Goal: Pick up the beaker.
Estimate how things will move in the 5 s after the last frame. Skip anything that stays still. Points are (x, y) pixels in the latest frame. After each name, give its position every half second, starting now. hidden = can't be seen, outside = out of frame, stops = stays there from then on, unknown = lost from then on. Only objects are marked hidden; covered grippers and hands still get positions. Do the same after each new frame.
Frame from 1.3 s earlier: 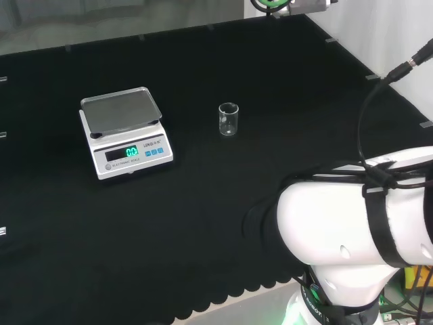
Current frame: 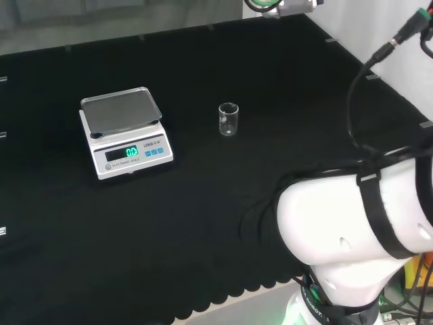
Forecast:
robot's hand: outside outside outside (215, 14) (219, 29) (214, 42) (209, 62) (208, 79) (211, 89) (213, 97) (212, 107)

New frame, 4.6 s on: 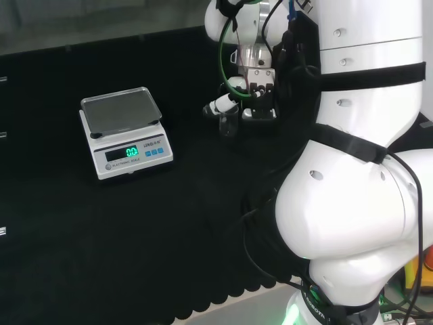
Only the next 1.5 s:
robot's hand: (213, 99) (213, 109) (219, 115) (221, 113)

